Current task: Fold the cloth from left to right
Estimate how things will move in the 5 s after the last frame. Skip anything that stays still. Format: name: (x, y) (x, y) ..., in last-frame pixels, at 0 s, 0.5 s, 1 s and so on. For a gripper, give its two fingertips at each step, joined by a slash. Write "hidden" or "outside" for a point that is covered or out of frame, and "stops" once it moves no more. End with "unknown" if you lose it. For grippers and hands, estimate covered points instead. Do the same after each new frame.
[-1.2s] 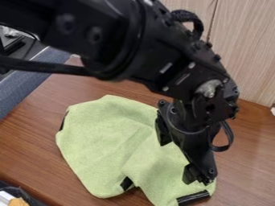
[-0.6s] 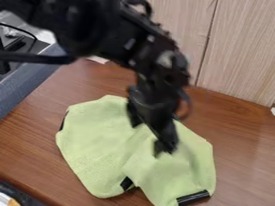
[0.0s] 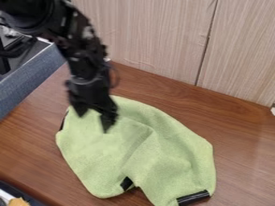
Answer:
light green cloth: (137, 150) (137, 150) (136, 149) (132, 148) (125, 147) (133, 148) (151, 155) (159, 157) stops
black robot gripper: (80, 116)/(105, 132) (56, 122)/(80, 131) (56, 129)/(71, 135) (55, 127)/(64, 131) (52, 120)/(57, 123) (89, 103)/(94, 107) (141, 122)/(146, 126) (163, 140)/(168, 144) (162, 148)/(172, 158) (160, 130)/(179, 150) (163, 105)/(187, 130)

